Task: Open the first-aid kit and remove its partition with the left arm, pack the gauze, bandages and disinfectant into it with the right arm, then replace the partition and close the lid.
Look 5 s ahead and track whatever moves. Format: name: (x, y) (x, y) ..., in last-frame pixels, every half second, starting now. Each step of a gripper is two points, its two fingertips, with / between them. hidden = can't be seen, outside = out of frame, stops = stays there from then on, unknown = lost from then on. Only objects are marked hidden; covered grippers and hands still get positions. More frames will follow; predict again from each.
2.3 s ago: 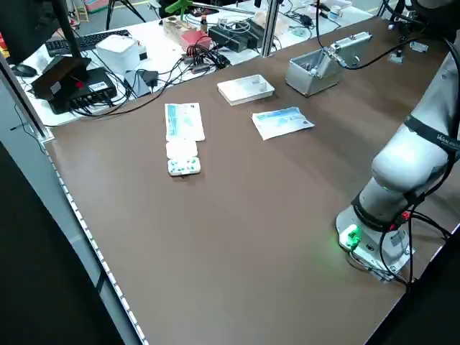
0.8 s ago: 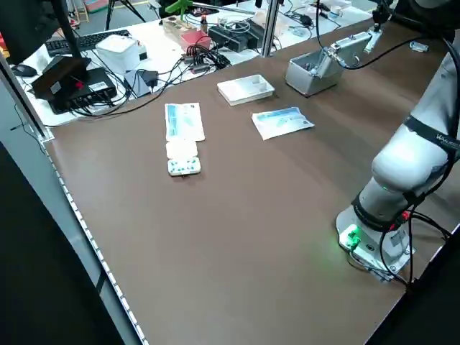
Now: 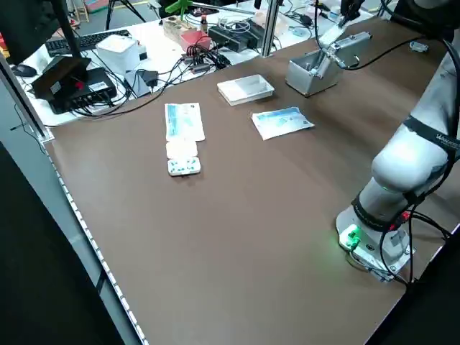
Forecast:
long white medical packet: (331, 35) (326, 46) (320, 57) (315, 66) (313, 68) (311, 71) stops
left gripper: (257, 9)/(277, 4) (257, 10)/(277, 5) (256, 11)/(277, 6) (255, 12)/(276, 7) (253, 13)/(274, 8) (250, 14)/(273, 9) stops
right gripper: (339, 26)/(342, 27) (334, 35)/(336, 37) (328, 44)/(331, 46) (327, 49)/(330, 51) (345, 36)/(351, 38) (363, 22)/(372, 25) (383, 22)/(394, 26) (402, 34)/(414, 37) (412, 43)/(422, 45) (416, 47)/(424, 49) (417, 49)/(421, 50)

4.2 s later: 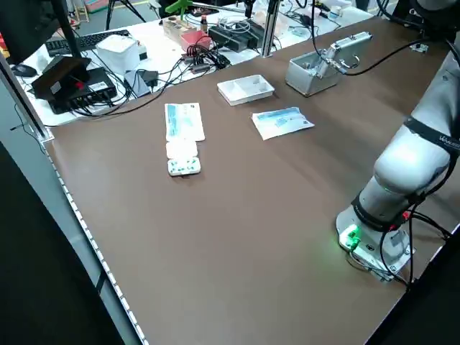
small blue-white packet: (419, 47) (419, 47) (418, 47) (417, 45) (408, 41) (390, 36) (367, 33) (336, 36) (323, 54) (317, 62) (313, 66)
right gripper: (416, 47)/(425, 49) (416, 48)/(423, 49) (417, 49)/(421, 50) (415, 46)/(418, 46) (406, 40)/(409, 40) (387, 34)/(390, 35) (364, 31)/(367, 32) (335, 31)/(338, 33) (324, 48)/(327, 49) (321, 49)/(326, 52) (320, 45)/(329, 49)

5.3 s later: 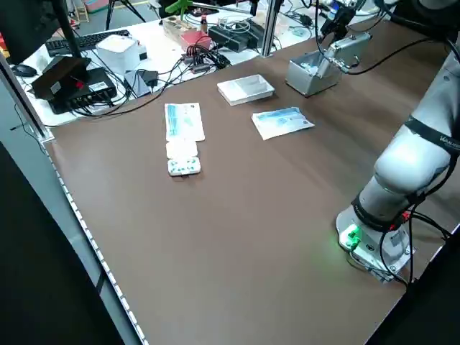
left gripper: (253, 16)/(277, 11) (253, 15)/(277, 11) (253, 19)/(278, 15) (254, 23)/(279, 20) (237, 48)/(262, 43) (239, 64)/(261, 59) (244, 79)/(263, 74) (242, 85)/(260, 81) (241, 89)/(257, 86) (241, 93)/(253, 90) (240, 96)/(249, 94)
right gripper: (319, 42)/(331, 47) (346, 13)/(357, 16) outside outside outside outside outside outside outside outside outside

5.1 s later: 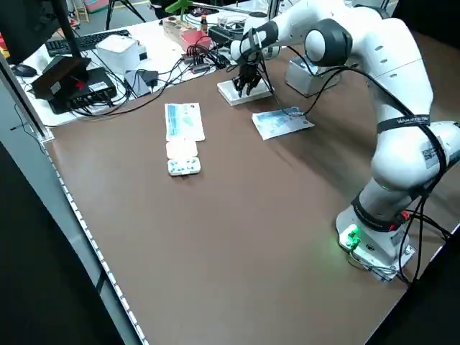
white partition tray: (246, 89) (246, 88) (246, 88) (246, 86) (251, 67) (263, 53) (285, 46) (305, 43) (316, 45) (316, 48) (317, 54)
left gripper: (240, 97)/(248, 95) (241, 96)/(247, 94) (241, 95)/(245, 94) (242, 93)/(244, 92) (247, 73)/(249, 72) (261, 58)/(263, 57) (283, 50)/(286, 50) (304, 47)/(306, 46) (315, 49)/(317, 49) (315, 52)/(317, 51) (316, 59)/(318, 58)

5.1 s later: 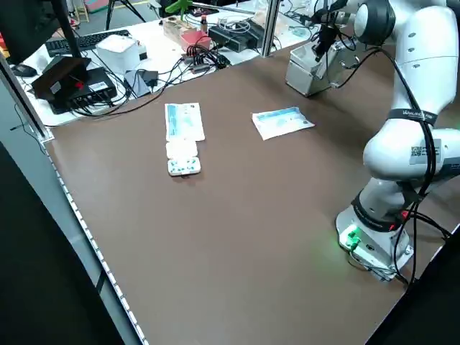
white partition tray: (318, 55) (318, 56) (318, 57) (318, 58) (318, 60) (317, 60) (317, 60) (317, 60) (316, 62) stops

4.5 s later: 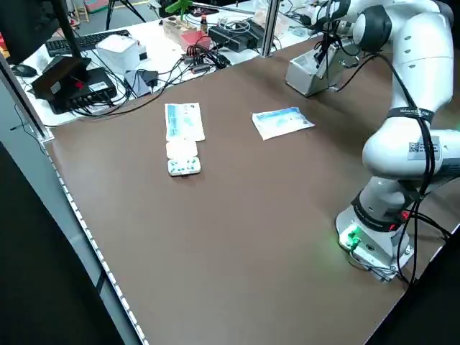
left gripper: (316, 68)/(318, 68) (316, 69)/(318, 68) (316, 69)/(318, 68) (316, 69)/(318, 68) (316, 68)/(318, 67) (316, 68)/(318, 67) (313, 68)/(319, 65) (310, 67)/(321, 62) (314, 54)/(325, 50) (330, 47)/(338, 44) (349, 42)/(354, 40)

